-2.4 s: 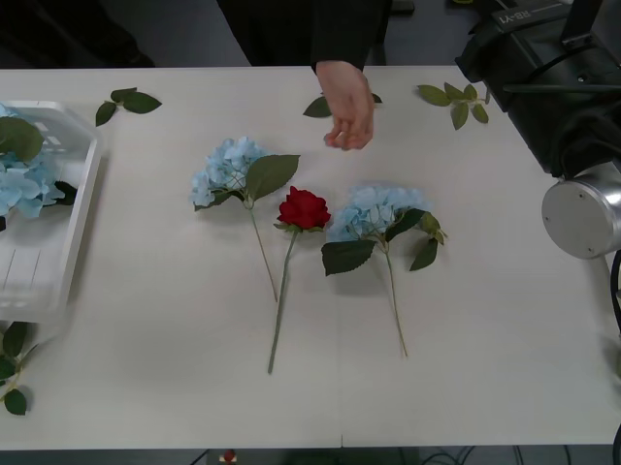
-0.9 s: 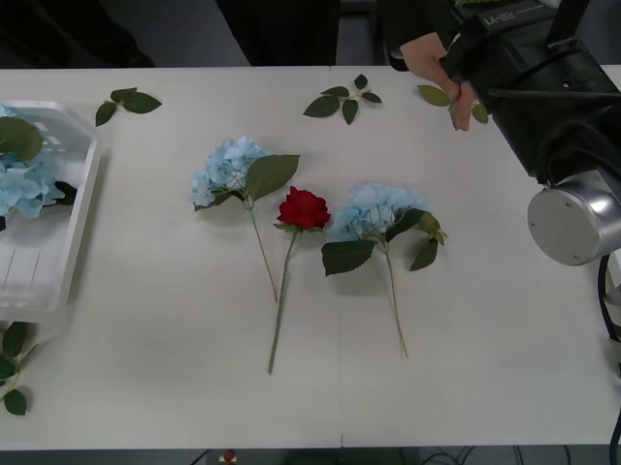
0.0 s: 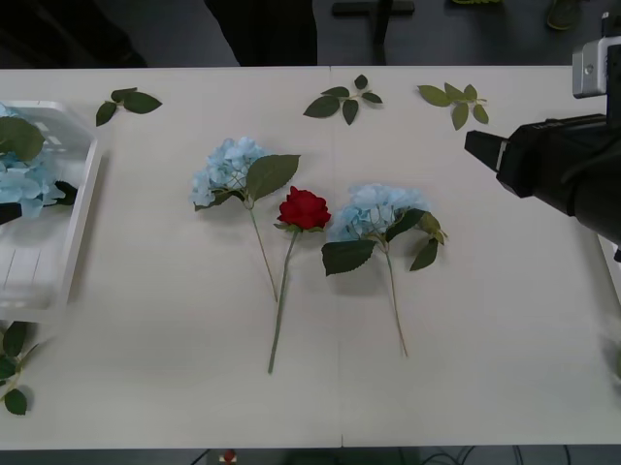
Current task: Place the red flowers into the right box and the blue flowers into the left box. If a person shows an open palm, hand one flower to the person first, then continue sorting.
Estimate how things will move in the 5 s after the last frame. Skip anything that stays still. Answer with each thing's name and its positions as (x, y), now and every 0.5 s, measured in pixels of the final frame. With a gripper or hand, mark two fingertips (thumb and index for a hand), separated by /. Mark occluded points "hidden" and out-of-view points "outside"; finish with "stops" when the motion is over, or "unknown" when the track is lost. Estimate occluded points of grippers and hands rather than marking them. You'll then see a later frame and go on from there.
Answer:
blue hydrangea: (244, 192) (244, 192) (244, 192) (244, 192) (244, 192) (227, 171) (209, 150) (199, 138) hidden hidden hidden
blue hydrangea: (376, 238) (376, 238) (376, 238) (376, 238) (376, 238) (376, 238) (376, 238) (377, 224) (381, 187) (379, 152) (369, 122)
left gripper: (21, 209)/(12, 206) (123, 154)/(114, 155) (242, 197)/(233, 191) (260, 231)/(244, 219) (273, 232)/(251, 223) (246, 212)/(230, 205) (220, 192)/(210, 187) (204, 180)/(197, 176) outside outside outside
right gripper: (466, 140)/(474, 143) (489, 229)/(497, 230) (439, 268)/(446, 266) (400, 264)/(412, 261) (378, 282)/(400, 276) (382, 282)/(398, 278) (385, 282)/(395, 279) (389, 269)/(396, 267) (393, 238)/(400, 236) (389, 209)/(395, 207) (370, 182)/(377, 181)

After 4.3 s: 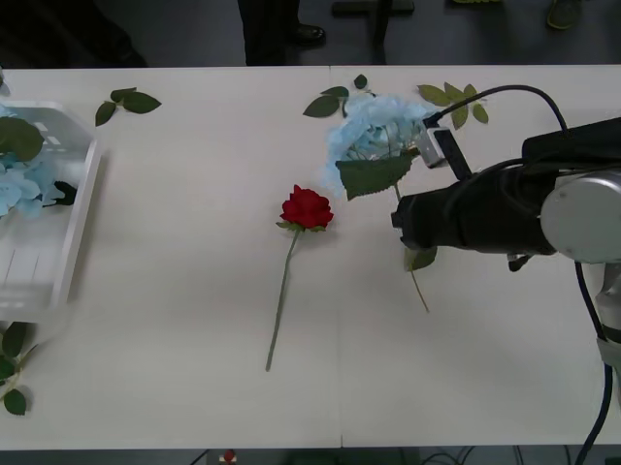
blue hydrangea: (383, 165) (373, 134) (363, 103) (353, 73) (353, 73) (353, 73) (355, 72) (358, 71) (360, 70) (310, 63) (49, 58)
left gripper: outside outside outside outside (111, 181)/(74, 153) (234, 211)/(208, 176) (300, 219)/(282, 191) (345, 219)/(332, 204) (389, 220)/(382, 217) (316, 201)/(310, 200) (82, 181)/(76, 179)
right gripper: (396, 220)/(403, 217) (377, 193)/(384, 192) (359, 166)/(366, 166) (341, 139)/(347, 140) (341, 139)/(347, 140) (341, 139)/(347, 140) (341, 139)/(347, 140) (341, 139)/(347, 140) (341, 139)/(347, 140) (328, 139)/(355, 143) (328, 139)/(355, 143)

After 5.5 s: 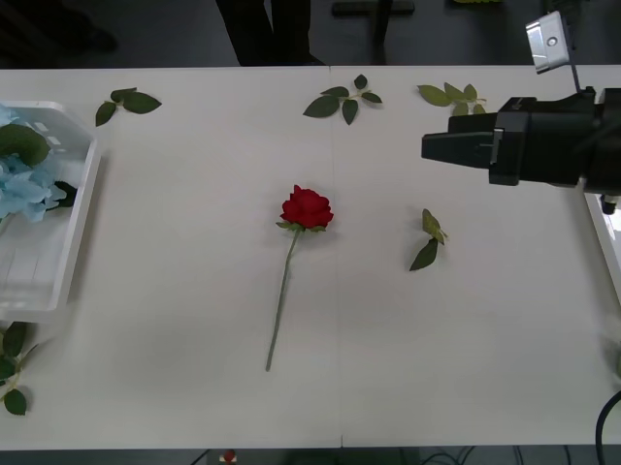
red rose: (297, 244) (297, 244) (297, 244) (297, 244) (297, 244) (297, 244) (297, 244) (297, 244) (297, 244) (291, 237) (280, 205)
left gripper: outside outside outside outside (95, 175)/(89, 175) (249, 197)/(241, 196) (289, 230)/(275, 222) (297, 245)/(280, 237) (299, 246)/(287, 241) (294, 235)/(286, 232) (287, 205)/(280, 202)
right gripper: (422, 147)/(428, 143) (484, 189)/(496, 153) (536, 226)/(552, 162) (551, 244)/(559, 174) stops
person's hand: outside outside outside outside outside outside (445, 21)/(427, 31) (426, 94)/(396, 125) (421, 124)/(386, 162) (422, 126)/(387, 163) (416, 129)/(381, 166)

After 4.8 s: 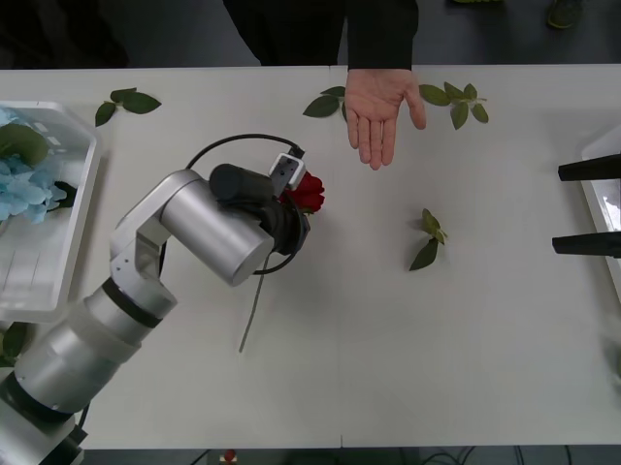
red rose: (284, 230) (273, 168) (279, 110) (340, 78) (347, 72) (354, 65) (358, 63) (358, 63) (359, 63) (421, 63) (529, 48)
left gripper: (289, 227)/(282, 224) (283, 171)/(276, 169) (293, 115)/(287, 114) (355, 65)/(349, 65) (362, 58)/(355, 59) (369, 52)/(362, 53) (376, 50)/(365, 51) (383, 52)/(365, 53) (390, 53)/(365, 55) (278, 135)/(238, 125) (181, 186)/(150, 145)
right gripper: (553, 244)/(558, 172) (553, 250)/(557, 177) (546, 248)/(548, 180) (509, 224)/(508, 178) (454, 218)/(459, 183) (399, 212)/(410, 187) (377, 207)/(389, 191) (378, 203)/(386, 194) (378, 200)/(384, 197) (420, 165)/(426, 164) (510, 99)/(516, 97)
person's hand: (421, 128)/(386, 165) (409, 132)/(373, 167) (399, 136)/(361, 169) (396, 140)/(359, 172) (395, 140)/(357, 173) (394, 140)/(356, 173) (393, 140)/(355, 173) (392, 140)/(354, 173) (391, 140)/(353, 172) (392, 140)/(354, 172) (397, 137)/(359, 170)

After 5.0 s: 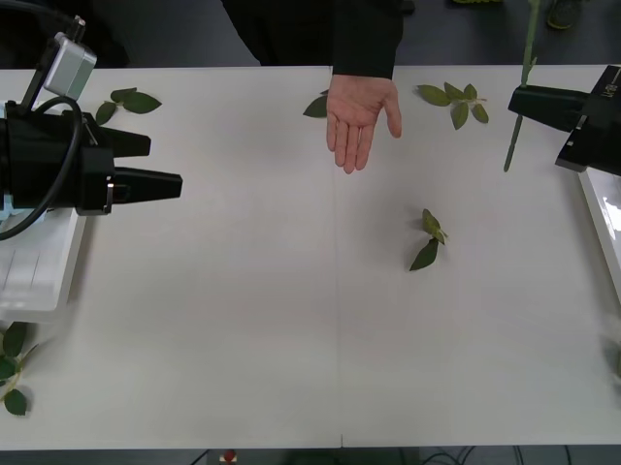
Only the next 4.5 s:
red rose: (529, 48) (494, 24) (478, 21) (478, 21) (482, 20) (449, 19) hidden hidden hidden hidden
left gripper: (181, 186)/(150, 145) (98, 183)/(81, 132) (125, 205)/(115, 146) (165, 201)/(165, 133) (177, 219)/(178, 149) (169, 226)/(163, 155) (174, 214)/(163, 141) (176, 212)/(164, 138) (175, 216)/(164, 142) (175, 220)/(165, 145)
right gripper: (510, 99)/(516, 97) (477, 61)/(484, 59) (463, 52)/(470, 50) (463, 52)/(470, 50) (451, 57)/(481, 43) (436, 67)/(493, 30) (499, 136)/(545, 78) (561, 211)/(587, 139) outside outside
person's hand: (397, 137)/(359, 170) (396, 124)/(363, 152) outside (486, 33)/(480, 3) (492, 31)/(484, 2) outside outside outside outside outside

